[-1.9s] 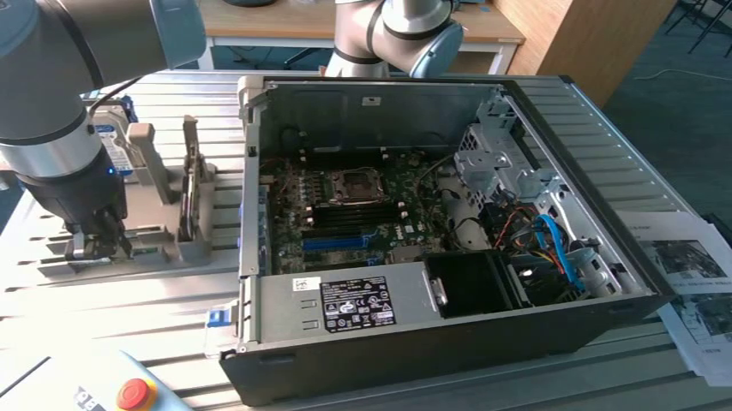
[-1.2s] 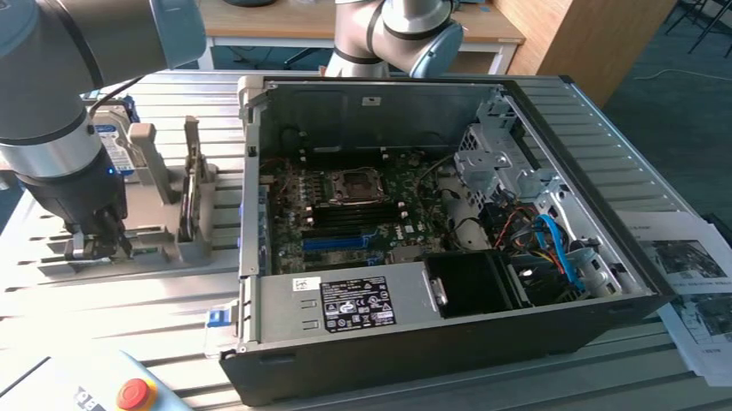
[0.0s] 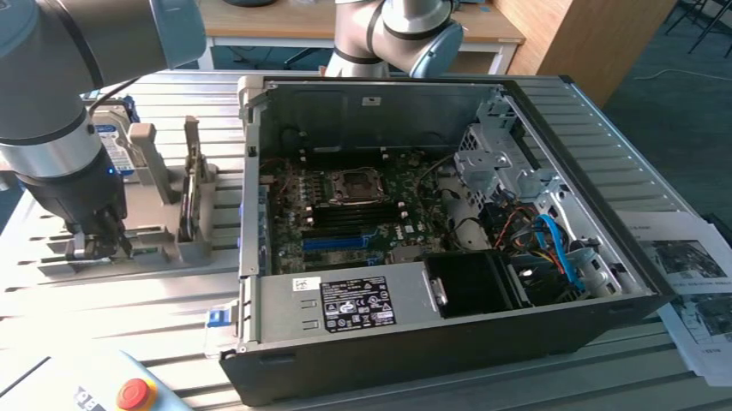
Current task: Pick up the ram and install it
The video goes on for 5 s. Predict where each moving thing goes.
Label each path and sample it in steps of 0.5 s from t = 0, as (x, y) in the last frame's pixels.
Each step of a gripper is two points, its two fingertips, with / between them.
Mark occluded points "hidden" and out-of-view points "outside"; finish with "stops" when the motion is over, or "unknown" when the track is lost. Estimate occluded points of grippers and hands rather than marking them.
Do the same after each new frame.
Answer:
green RAM stick: (101, 258) (101, 258) (101, 258) (101, 258) (100, 257) (99, 256) (98, 255) (96, 252) (93, 249) (90, 245) (85, 240)
black robot gripper: (116, 258)/(117, 253) (116, 258)/(117, 253) (116, 258)/(117, 253) (116, 258)/(117, 253) (115, 257)/(116, 252) (115, 256)/(116, 251) (114, 255)/(116, 250) (112, 252)/(114, 247) (110, 249)/(111, 244) (108, 245)/(109, 240) (104, 240)/(105, 235)

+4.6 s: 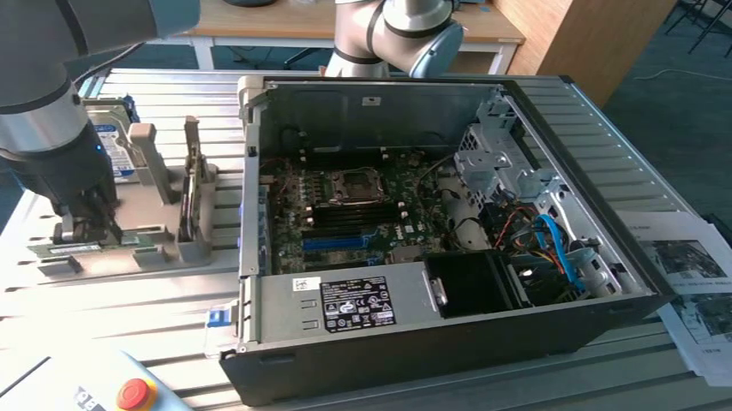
green RAM stick: (89, 244) (84, 239) (79, 233) (74, 228) (69, 223) (63, 216) (58, 210) (53, 204) (48, 198) (42, 191) (37, 185)
black robot gripper: (108, 244)/(109, 240) (103, 239)/(105, 234) (99, 233)/(100, 229) (94, 228)/(96, 223) (90, 223)/(92, 218) (86, 216)/(88, 212) (81, 210)/(83, 205) (77, 203)/(79, 198) (72, 196)/(74, 192) (67, 190)/(70, 185) (63, 184)/(65, 180)

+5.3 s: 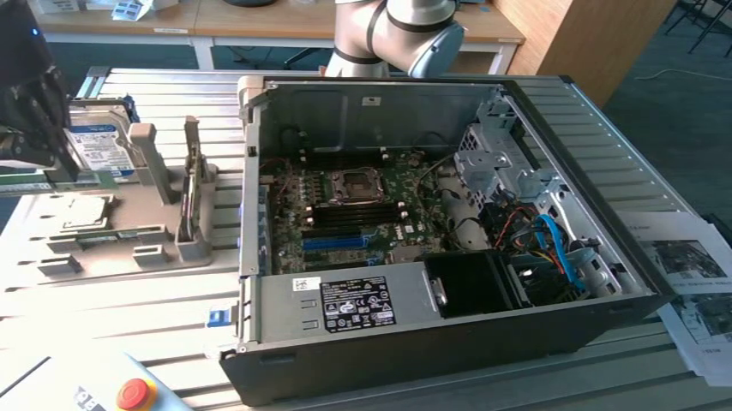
green RAM stick: (34, 182) (29, 177) (25, 173) (21, 167) (17, 162) (13, 157) (13, 154) (19, 154) (25, 154) (32, 154) (38, 154)
black robot gripper: (61, 182)/(63, 177) (57, 177)/(59, 172) (53, 171)/(56, 167) (50, 166)/(52, 161) (46, 161)/(48, 156) (42, 155)/(45, 151) (43, 152)/(45, 147) (49, 152)/(51, 147) (56, 152)/(58, 147) (62, 152)/(64, 147) (69, 152)/(71, 147)

